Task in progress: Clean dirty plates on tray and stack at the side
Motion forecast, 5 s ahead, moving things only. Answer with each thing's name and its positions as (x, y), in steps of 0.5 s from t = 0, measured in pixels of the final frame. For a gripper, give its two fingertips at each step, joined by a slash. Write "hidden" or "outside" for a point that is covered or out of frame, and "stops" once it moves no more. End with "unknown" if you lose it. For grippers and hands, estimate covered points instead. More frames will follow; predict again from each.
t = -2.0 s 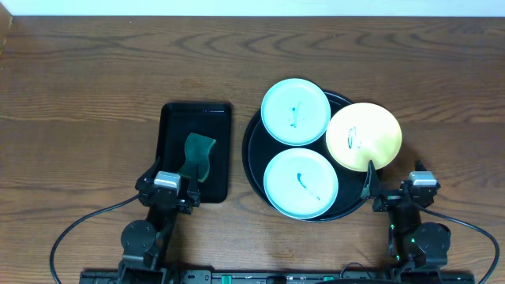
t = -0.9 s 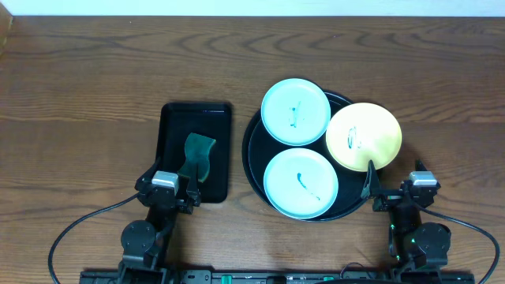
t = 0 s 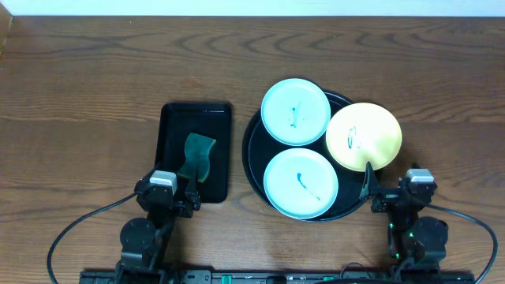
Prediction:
robot's left gripper: (167, 157)/(201, 166) (170, 159)/(203, 166) (178, 167)/(209, 173) (175, 169)/(207, 173) (175, 166)/(207, 170) (177, 157)/(208, 158) (180, 152)/(209, 149) (186, 137)/(209, 136) (193, 144)/(207, 144) (195, 145)/(208, 145) (196, 146)/(209, 146)
robot's right gripper: (369, 164)/(411, 164) (368, 163)/(409, 164) (362, 160)/(402, 161) (361, 158)/(401, 158) (358, 157)/(397, 157) (352, 161)/(389, 161) (348, 175)/(378, 175) (343, 177)/(372, 176) stops

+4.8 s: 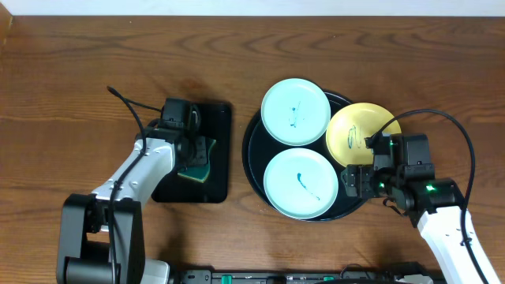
green and yellow sponge: (197, 157) (197, 157) (197, 158) (197, 158) (199, 158) (201, 159) (202, 159) (203, 159) (203, 159) (203, 159) (196, 143)
robot's left gripper: (197, 146)/(209, 145) (197, 148)/(210, 147) (204, 148)/(205, 148) (201, 136)/(202, 136) (195, 148)/(211, 147) (209, 150)/(211, 150) (199, 148)/(213, 148) (200, 147)/(216, 146) (204, 149)/(217, 148) (210, 150)/(212, 150) (201, 133)/(203, 132)

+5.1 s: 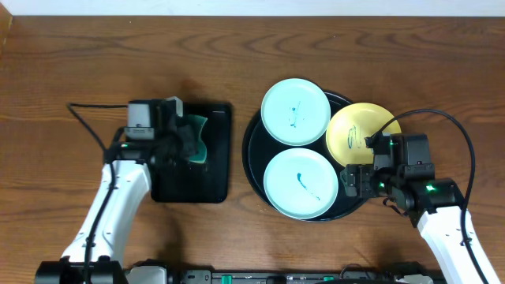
green and yellow sponge: (195, 139) (200, 136) (204, 136) (202, 149) (212, 160) (266, 156) (302, 170) (298, 175) (298, 173) (281, 169) (250, 157)
mint plate with streak: (301, 183) (301, 183) (301, 183) (301, 183) (301, 184) (300, 191) stops
robot's left gripper: (198, 128)/(200, 127) (204, 123)/(205, 123) (205, 123)/(206, 124) (205, 138)/(207, 138) (208, 152)/(210, 152) (268, 144)/(270, 145) (327, 179)/(329, 180) (303, 181)/(305, 182) (308, 171)/(310, 172) (296, 181)/(298, 181) (277, 158)/(279, 158)
robot's right gripper: (343, 175)/(374, 174) (342, 175)/(374, 174) (342, 175)/(374, 174) (339, 180)/(362, 180) (332, 185)/(341, 185) (333, 188)/(333, 188) (333, 188)/(333, 188) (330, 189)/(330, 189) (331, 189)/(331, 189) (331, 189)/(331, 189) (328, 187)/(334, 187)

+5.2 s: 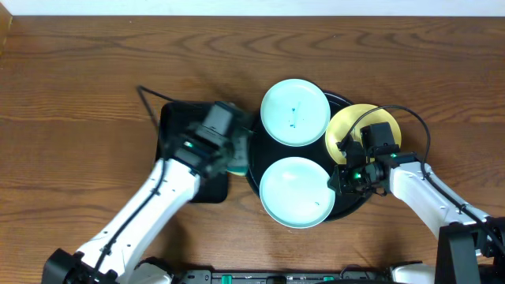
green and yellow sponge: (238, 152) (203, 147) (205, 159) stops
mint plate with streak: (297, 192) (298, 192) (298, 192) (315, 172) (319, 160) (309, 173) (305, 182) (299, 181) (288, 178) (282, 175) (282, 173)
mint plate with scribble: (296, 112) (296, 112) (296, 112) (296, 112) (296, 112) (296, 112) (296, 112) (300, 112) (307, 111) (311, 110) (312, 110)
yellow plate: (363, 138) (363, 138) (363, 138) (363, 138) (363, 138) (364, 137) (365, 136) (366, 141) (368, 151) (368, 155) (368, 155)
robot's left gripper: (247, 142)/(249, 142) (203, 138)/(205, 137) (213, 149)/(214, 149) (202, 142)/(219, 142) stops
robot's right gripper: (329, 185)/(333, 185) (330, 187)/(333, 187) (331, 184)/(331, 184) (335, 173)/(335, 173) (357, 148)/(357, 148) (345, 179)/(345, 179) (326, 168)/(347, 169) (320, 171)/(339, 169) (326, 181)/(326, 181) (308, 180)/(319, 180) (308, 173)/(319, 173)

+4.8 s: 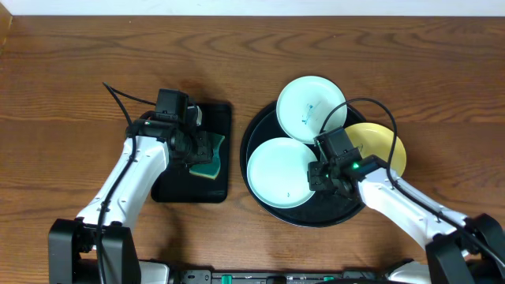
mint plate with streak: (282, 173) (282, 173) (287, 181) (286, 177) (286, 174) (287, 179) (285, 176) (292, 186) (293, 178) (291, 170) (290, 173)
mint plate with scribble: (312, 110) (312, 110) (311, 111) (310, 112) (317, 109) (312, 109) (318, 109) (295, 114) (284, 105) (284, 91) (284, 86)
yellow plate: (368, 155) (368, 155) (368, 157) (368, 157) (370, 159) (369, 156) (370, 160) (359, 141) (353, 130) (354, 131) (356, 136)
robot's right gripper: (309, 177)/(322, 176) (315, 171)/(315, 171) (314, 198)/(321, 199) (313, 174)/(324, 176) (319, 176)/(319, 176) (318, 187)/(325, 189) (318, 186)/(318, 186) (315, 181)/(325, 186) (323, 169)/(326, 170) (327, 182)/(327, 182) (323, 188)/(323, 188)

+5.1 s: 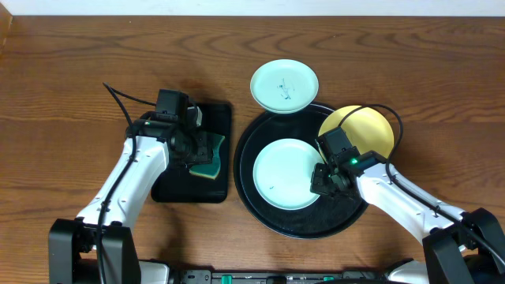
green and yellow sponge: (207, 155) (207, 155) (208, 155) (204, 138) (199, 118) (193, 115) (193, 115) (194, 121) (198, 137) (227, 149) (264, 151)
robot's left gripper: (202, 145)/(219, 144) (204, 146)/(221, 145) (214, 148)/(216, 148) (205, 126)/(208, 126) (201, 109)/(203, 109) (193, 108)/(194, 109) (193, 109)/(195, 109) (193, 109)/(195, 109) (192, 132)/(195, 132) (238, 138)/(240, 139) (284, 162)/(285, 162)

